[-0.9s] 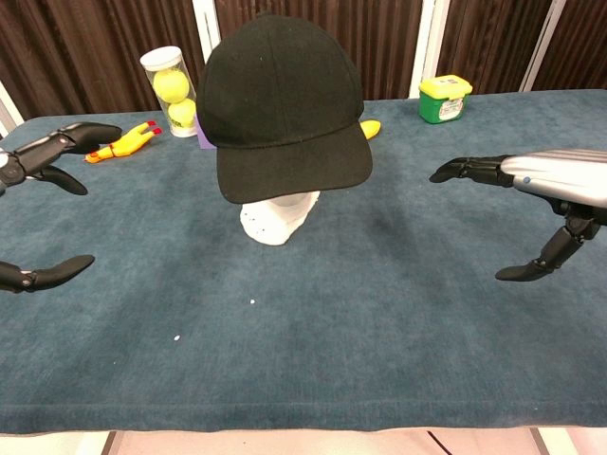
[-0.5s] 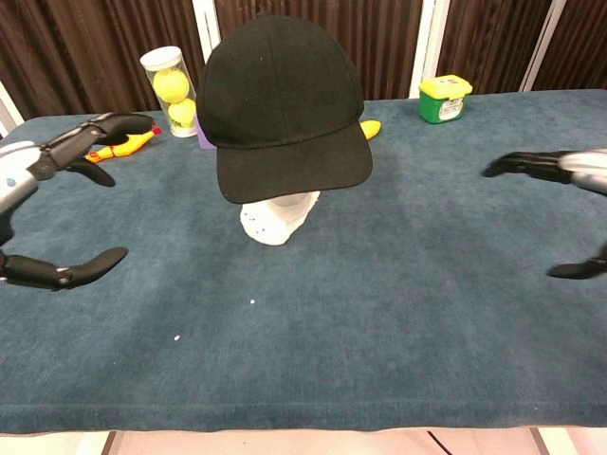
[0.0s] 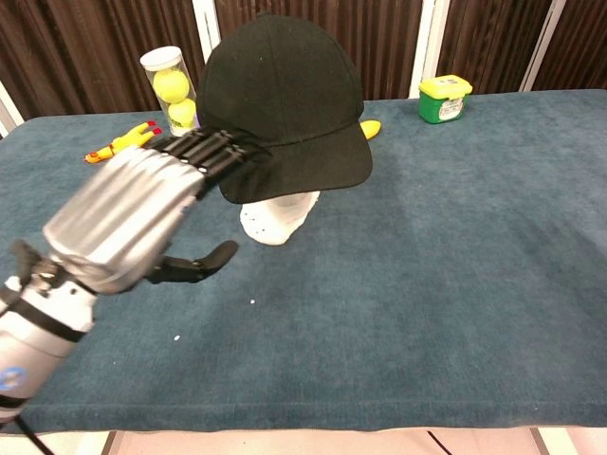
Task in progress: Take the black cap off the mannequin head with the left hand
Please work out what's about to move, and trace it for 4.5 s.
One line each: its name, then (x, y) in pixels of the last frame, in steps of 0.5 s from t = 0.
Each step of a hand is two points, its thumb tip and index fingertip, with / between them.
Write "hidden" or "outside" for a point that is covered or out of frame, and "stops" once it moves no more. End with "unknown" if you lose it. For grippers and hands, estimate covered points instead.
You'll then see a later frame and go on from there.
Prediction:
black baseball cap: (283, 110) (283, 110) (281, 112) (298, 83) (296, 24) hidden (59, 63) (59, 163) (67, 223) (67, 223)
left robot hand: (237, 245)/(270, 155) (288, 209)/(324, 141) (286, 188)/(310, 151) (305, 155)/(311, 130) (305, 83)/(302, 64) outside (46, 106)/(36, 79) (53, 197)/(69, 142) (63, 308)/(85, 217) outside

